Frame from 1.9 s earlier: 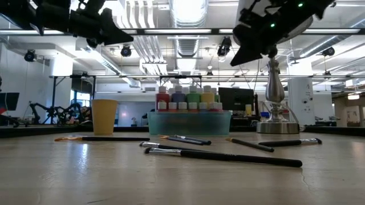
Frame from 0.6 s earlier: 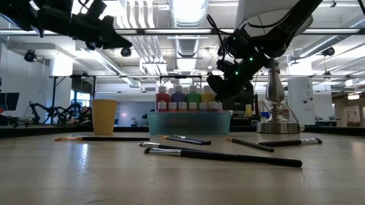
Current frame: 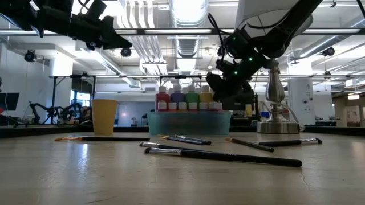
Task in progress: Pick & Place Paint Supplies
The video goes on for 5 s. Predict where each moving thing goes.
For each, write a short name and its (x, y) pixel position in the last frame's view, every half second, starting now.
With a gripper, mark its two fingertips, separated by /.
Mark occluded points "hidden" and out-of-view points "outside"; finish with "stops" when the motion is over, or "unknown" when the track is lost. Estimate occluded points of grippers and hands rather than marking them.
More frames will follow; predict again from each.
robot's left gripper: (131, 45)/(131, 45) (131, 45)/(131, 45) (131, 45)/(131, 45) (131, 45)/(131, 45) (131, 47)/(131, 46) (130, 47)/(131, 47) (130, 47)/(131, 47) (130, 47)/(131, 47) (130, 47)/(131, 47) (131, 36)/(132, 36) (132, 39)/(132, 39)
robot's right gripper: (213, 99)/(213, 99) (213, 98)/(213, 98) (214, 90)/(214, 90) (222, 85)/(222, 85) (215, 111)/(215, 111) (216, 115)/(216, 115) (215, 117)/(215, 117) (215, 117)/(215, 117) (220, 93)/(220, 93) (233, 63)/(233, 63) (259, 56)/(259, 56)

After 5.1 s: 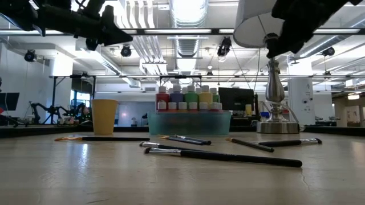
black makeup brush with silver ferrule: (290, 142) (290, 142) (290, 142) (290, 142) (290, 142) (290, 142) (290, 142) (290, 142) (290, 142) (288, 142) (298, 128)
robot's left gripper: (132, 39)/(132, 39) (131, 41)/(132, 41) (131, 43)/(131, 43) (132, 46)/(133, 45) (133, 48)/(133, 48) (132, 50)/(132, 50) (130, 57)/(130, 57) (128, 62)/(128, 61) stops
robot's right gripper: (267, 57)/(267, 57) (285, 52)/(285, 52) (285, 49)/(285, 49) (284, 54)/(283, 55) (286, 63)/(279, 66) (306, 85)/(291, 88) (316, 116)/(301, 116) (328, 138)/(311, 137) (328, 144)/(314, 143) (324, 144)/(321, 144) (332, 133)/(332, 133)

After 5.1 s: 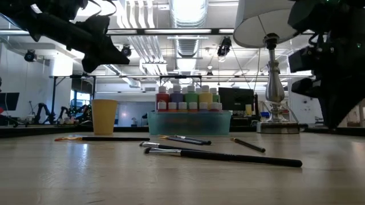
black makeup brush with silver ferrule: (299, 126) (254, 56) (248, 13) (216, 28) (205, 21) (204, 20) (199, 22) (197, 22) (198, 21) (200, 21) (193, 24)
robot's left gripper: (128, 62)/(128, 61) (131, 70)/(135, 55) (147, 59)/(150, 38) (174, 44)/(177, 20) (207, 40)/(210, 12) (220, 33)/(221, 6) (222, 28)/(222, 3) (222, 21)/(222, 11) (222, 21)/(222, 18) (221, 22)/(222, 19) (221, 19)/(221, 16)
robot's right gripper: (331, 128)/(330, 128) (278, 71)/(278, 71) (263, 32)/(263, 32) (240, 31)/(240, 31) (232, 25)/(232, 24) (232, 24)/(232, 24) (226, 24)/(226, 24) (225, 26)/(225, 26) (226, 27)/(226, 27) (227, 27)/(225, 22) (258, 49)/(256, 42)

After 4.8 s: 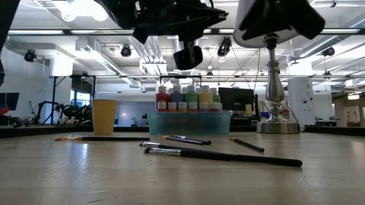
black makeup brush with silver ferrule: (200, 19) (186, 28) (171, 38) (154, 45) (125, 50) (109, 59) (106, 65) (107, 74) (109, 85) (110, 94) (109, 107)
robot's left gripper: (221, 17)/(220, 14) (213, 25)/(213, 23) (199, 25)/(200, 24) (165, 40)/(166, 39) (127, 43)/(128, 43) (111, 57)/(112, 57) (109, 61)/(110, 61) (111, 71)/(112, 71) (113, 82)/(114, 82) (113, 90)/(115, 90) (113, 95)/(115, 95)
robot's right gripper: (242, 38)/(240, 30) (267, 62)/(266, 55) (268, 71)/(270, 69) (268, 82)/(271, 82) (267, 86)/(271, 86) (267, 87)/(271, 88) stops

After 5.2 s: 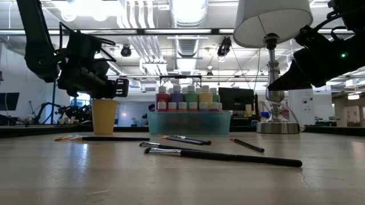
robot's left gripper: (112, 95)/(115, 95) (116, 87)/(119, 87) (124, 55)/(127, 54) (138, 43)/(140, 41) (141, 43)/(143, 41) (141, 47)/(143, 46) (141, 49)/(143, 48) stops
robot's right gripper: (267, 89)/(272, 89) (268, 89)/(272, 89) (268, 89)/(272, 89) (261, 76)/(263, 78) (239, 69)/(244, 73) (222, 98)/(235, 104) (222, 111)/(236, 116) (223, 128)/(237, 131) (221, 141)/(233, 142) (228, 139)/(238, 137) (229, 141)/(240, 140)

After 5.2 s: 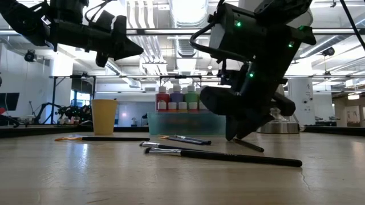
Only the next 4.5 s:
black paintbrush with orange bristles: (248, 145) (260, 144) (273, 143) (271, 138) (265, 134) (259, 121) (246, 78) (211, 37) (196, 18) (193, 10)
robot's left gripper: (141, 52)/(143, 50) (141, 52)/(143, 50) (141, 52)/(143, 50) (141, 52)/(143, 50) (141, 52)/(143, 50) (141, 51)/(142, 49) (141, 55)/(145, 50) (142, 53)/(149, 43) (152, 25)/(149, 9) (163, 17)/(153, 1)
robot's right gripper: (229, 141)/(237, 140) (232, 141)/(233, 141) (232, 141)/(232, 141) (230, 137)/(230, 137) (225, 133)/(225, 133) (213, 114)/(213, 114) (211, 64)/(211, 64) (178, 13)/(178, 13) outside outside

